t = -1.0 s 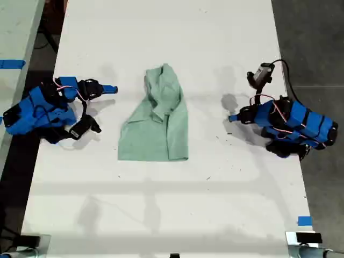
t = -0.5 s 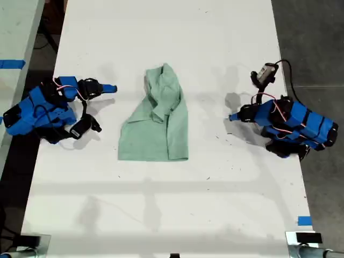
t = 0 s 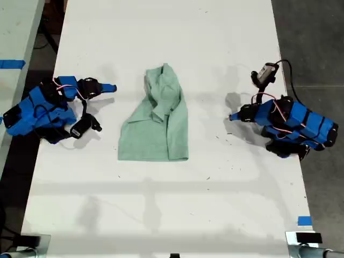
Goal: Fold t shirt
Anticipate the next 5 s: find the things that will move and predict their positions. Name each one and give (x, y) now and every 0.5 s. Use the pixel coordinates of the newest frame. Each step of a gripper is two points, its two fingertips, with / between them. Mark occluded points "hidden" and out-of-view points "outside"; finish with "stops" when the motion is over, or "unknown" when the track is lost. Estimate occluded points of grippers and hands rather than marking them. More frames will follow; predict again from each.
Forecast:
robot's left gripper: (116, 89)/(116, 89) (121, 121)/(129, 121) (123, 133)/(130, 133) (124, 134)/(124, 134) (154, 134)/(155, 134) (167, 129)/(176, 130) (125, 71)/(125, 71) (119, 86)/(119, 86) stops

